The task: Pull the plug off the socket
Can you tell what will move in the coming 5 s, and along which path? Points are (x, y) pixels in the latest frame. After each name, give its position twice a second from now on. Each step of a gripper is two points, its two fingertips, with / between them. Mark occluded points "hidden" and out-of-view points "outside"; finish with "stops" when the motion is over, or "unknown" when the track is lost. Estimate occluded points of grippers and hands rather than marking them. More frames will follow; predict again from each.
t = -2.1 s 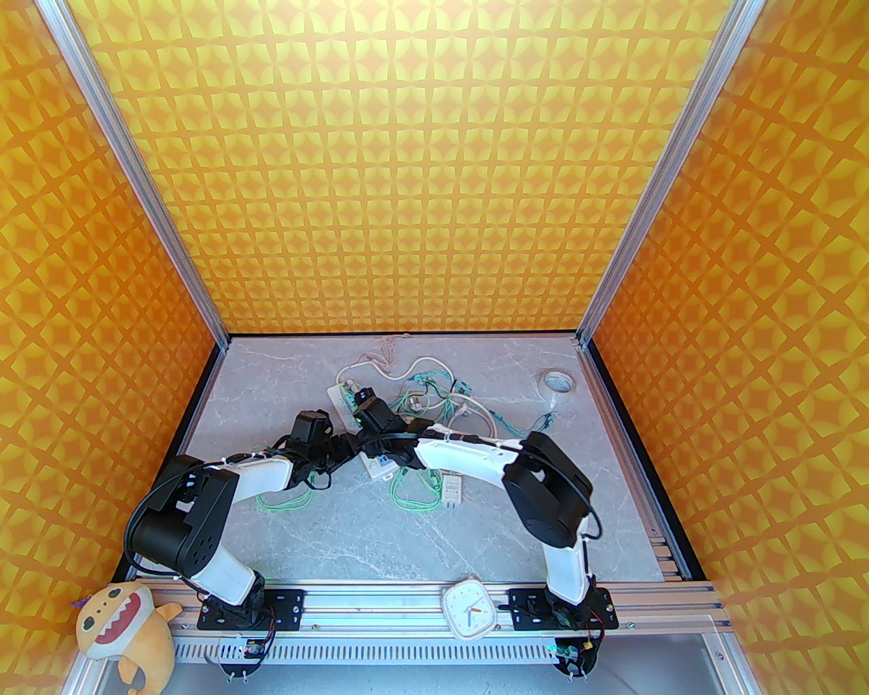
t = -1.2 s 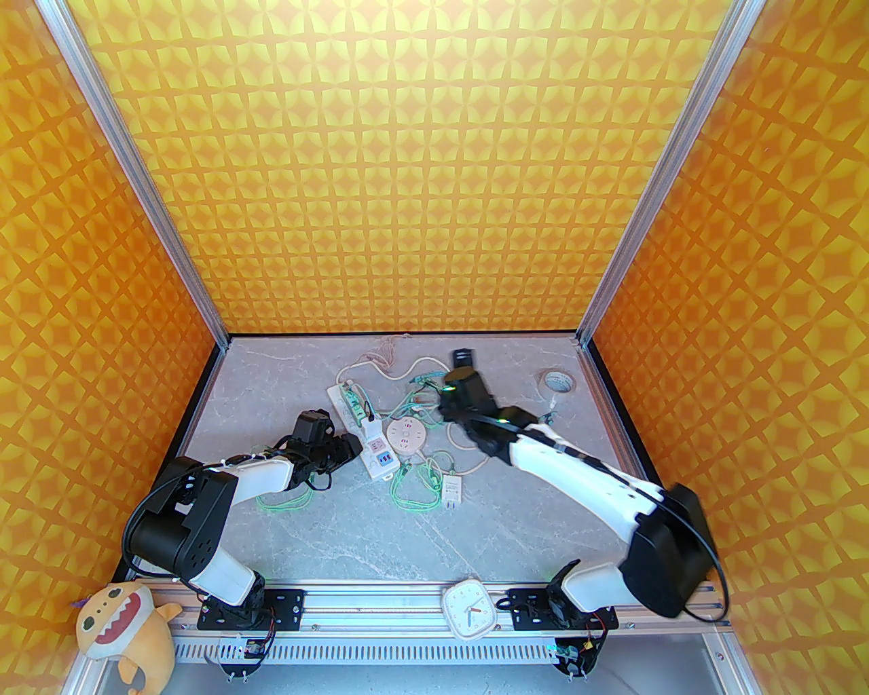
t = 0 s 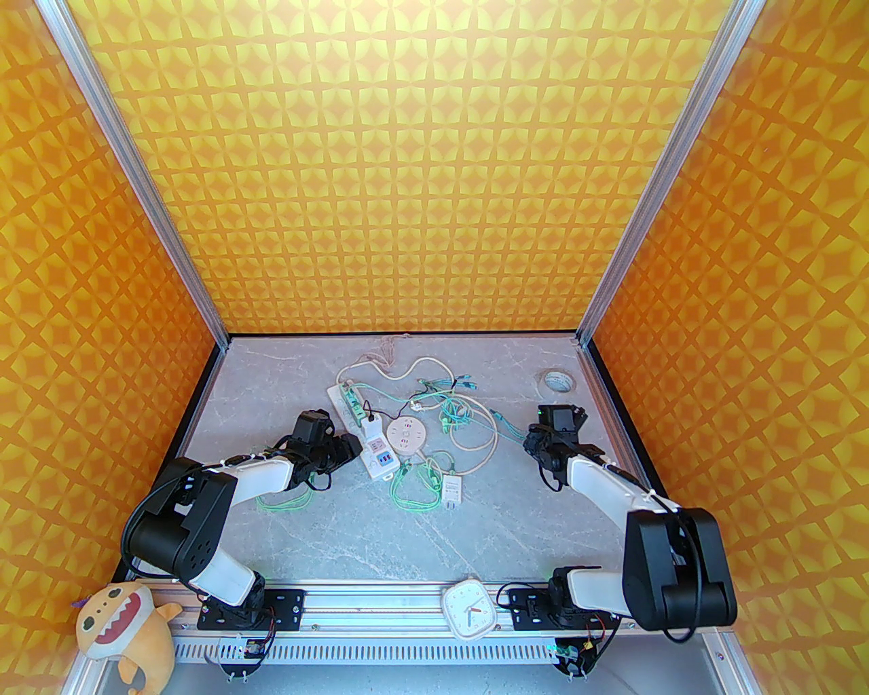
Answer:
left gripper: (357, 438)/(361, 449) (357, 438)/(361, 449) (357, 438)/(361, 449) (357, 438)/(361, 449) (357, 438)/(361, 449) (357, 438)/(361, 449) (355, 436)/(360, 447) (347, 424)/(352, 435) (339, 413)/(345, 424) stops
right gripper: (528, 433)/(528, 451) (520, 430)/(528, 454) (513, 427)/(527, 457) (510, 422)/(528, 460) (508, 416)/(527, 463) (498, 408)/(520, 457) (483, 402)/(507, 442) (426, 415)/(442, 446) (369, 428)/(376, 449) (360, 424)/(368, 446) (354, 422)/(362, 441)

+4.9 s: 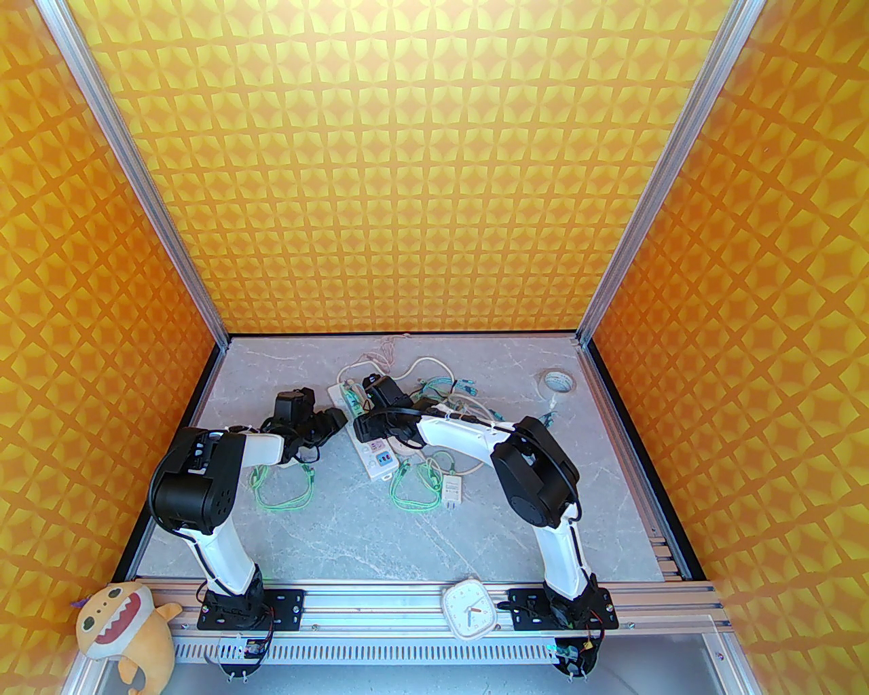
right gripper: (354, 422)/(363, 441) (353, 421)/(360, 440) (353, 423)/(359, 441) (356, 427)/(363, 445) (358, 429)/(364, 447) (360, 428)/(366, 445) (369, 417)/(373, 434) (411, 391)/(415, 409) (467, 358)/(471, 376) (524, 320)/(528, 339) (539, 358)/(543, 377)

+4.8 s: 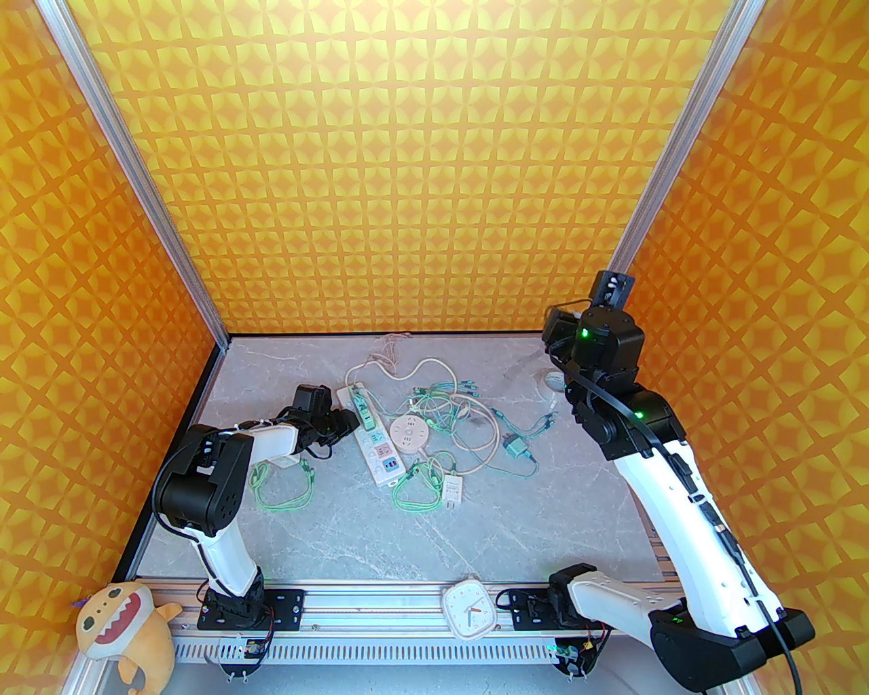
white charger with black cable: hidden hidden hidden (535, 460) (521, 471) hidden hidden hidden hidden hidden hidden
right gripper: (545, 331)/(549, 350) (530, 399)/(534, 417) (519, 437)/(523, 456) (520, 441)/(533, 457) (459, 427)/(467, 445) (413, 423)/(419, 442) (375, 422)/(381, 440) (353, 421)/(360, 438) (353, 420)/(362, 437) (361, 416)/(369, 433) (395, 405)/(402, 422)

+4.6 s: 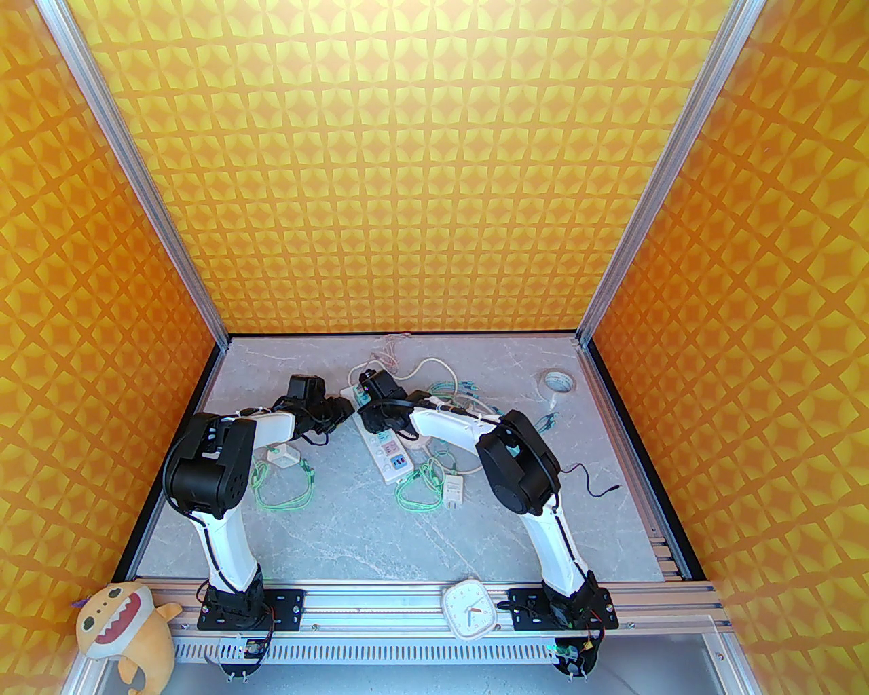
right gripper: (363, 415)/(371, 432) (403, 402)/(410, 419) (443, 389)/(448, 406) (486, 382)/(490, 399) (534, 399)/(538, 416) (550, 425)/(554, 440) (548, 429)/(556, 445) (545, 434)/(557, 450) (544, 433)/(558, 449) (520, 425)/(531, 441) (433, 415)/(438, 435)

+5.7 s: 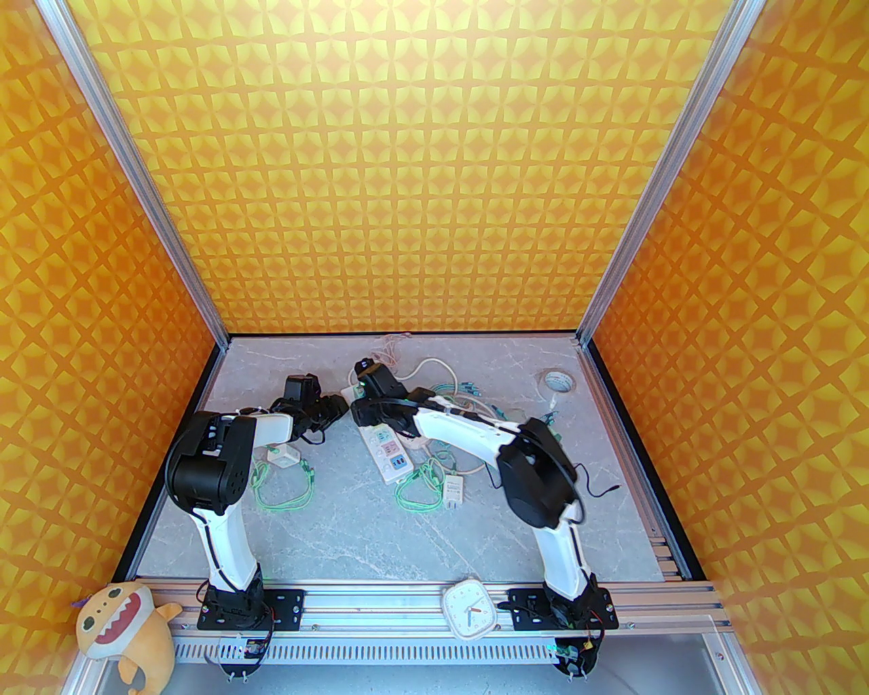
white power strip: (377, 433) (377, 433) (380, 437) (386, 448) stops
white adapter with coiled green cable: (429, 487) (429, 487) (433, 491) (442, 498) (448, 501) stops
right gripper: (352, 406)/(358, 425) (353, 404)/(361, 421) (355, 409)/(365, 425) (361, 420)/(370, 436) (365, 425)/(374, 441) (366, 424)/(374, 440) (364, 424)/(372, 441) (361, 424)/(368, 440) (379, 412)/(385, 428) (448, 398)/(454, 415) (525, 401)/(529, 417)

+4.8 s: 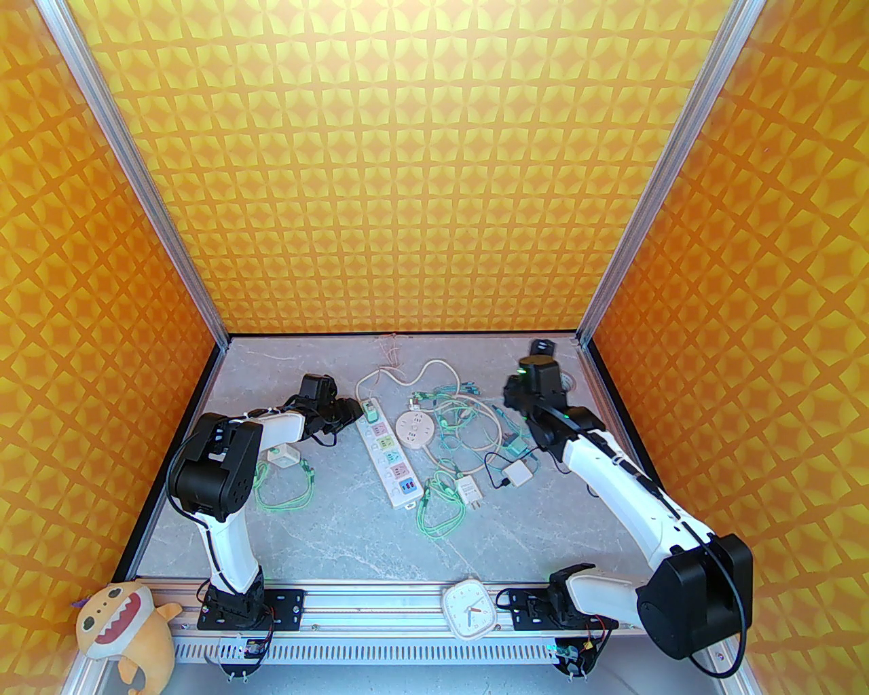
right gripper: (505, 392)/(509, 409) (555, 414)/(559, 430) (565, 430)/(571, 447) (557, 428)/(569, 445) (559, 418)/(577, 440) (558, 416)/(576, 439) (548, 411)/(567, 433) (528, 401)/(551, 425) (491, 396)/(513, 419) (391, 405)/(396, 425) (364, 409)/(370, 428)

